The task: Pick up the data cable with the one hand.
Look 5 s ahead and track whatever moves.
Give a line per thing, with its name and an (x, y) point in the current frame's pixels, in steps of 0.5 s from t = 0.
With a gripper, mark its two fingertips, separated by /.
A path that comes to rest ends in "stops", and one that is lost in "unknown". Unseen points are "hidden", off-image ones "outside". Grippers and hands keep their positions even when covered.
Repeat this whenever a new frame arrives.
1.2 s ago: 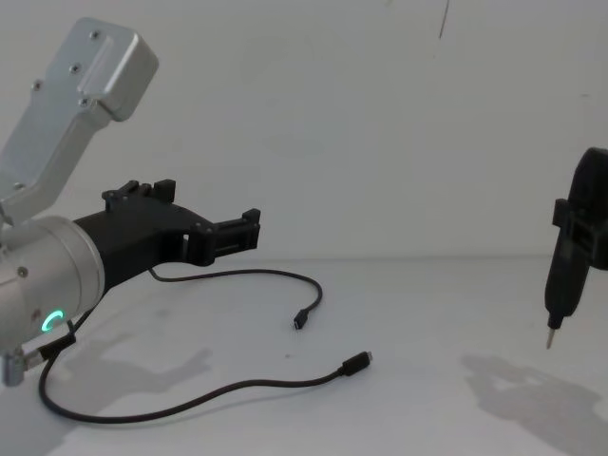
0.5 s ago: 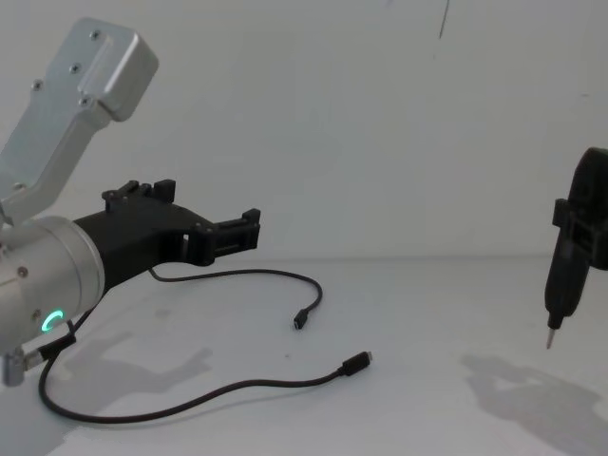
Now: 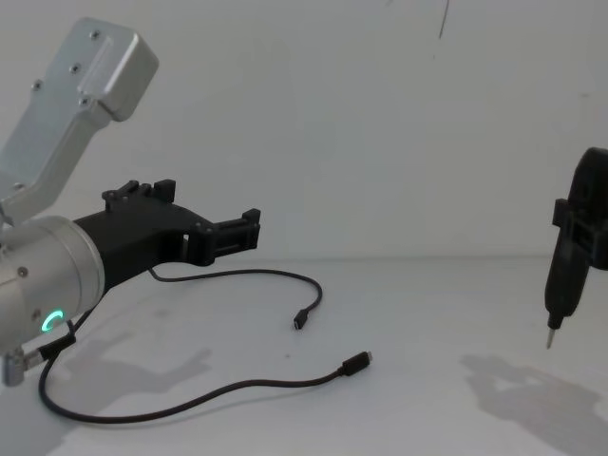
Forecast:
left gripper: (254, 218)/(167, 187) (254, 218)/(167, 187) (262, 226)/(179, 194) (270, 269)/(196, 231) (268, 300)/(206, 257) (262, 308)/(210, 265) (261, 326)/(216, 281) (261, 360)/(222, 309) (259, 386)/(223, 334) (254, 392)/(228, 352) (247, 385)/(234, 362)

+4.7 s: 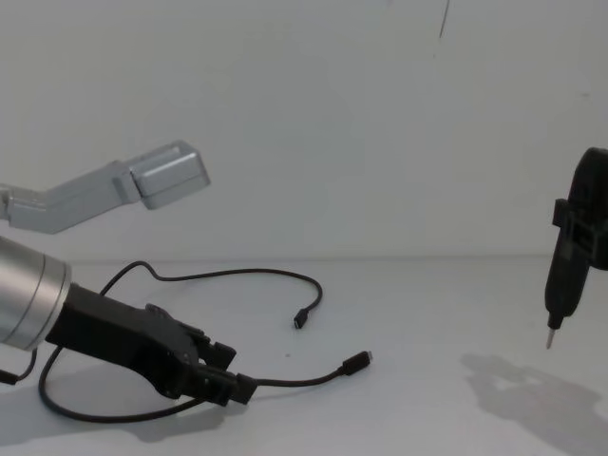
black data cable: (192, 348) (188, 344) (196, 336) (227, 317) (267, 289) (296, 267) (303, 261) stops
black tester screwdriver: (576, 239) (576, 238) (574, 218) (566, 179) (556, 150) (556, 108) (561, 61) (554, 50) (558, 52) (570, 63) (573, 67)
left gripper: (252, 390)/(231, 358) (243, 381)/(236, 364) (252, 363)/(251, 356) (289, 326)/(287, 318) (331, 280)/(329, 270) (361, 245)/(359, 235) (367, 237)/(365, 227) stops
right gripper: (577, 230)/(559, 213) (577, 229)/(559, 212) (576, 207)/(557, 192) (569, 163)/(550, 150) (558, 134)/(540, 120) (555, 92)/(538, 77) (560, 42)/(545, 24) (555, 29)/(538, 12) (559, 30)/(543, 13) (570, 41)/(554, 23) (573, 46)/(558, 27)

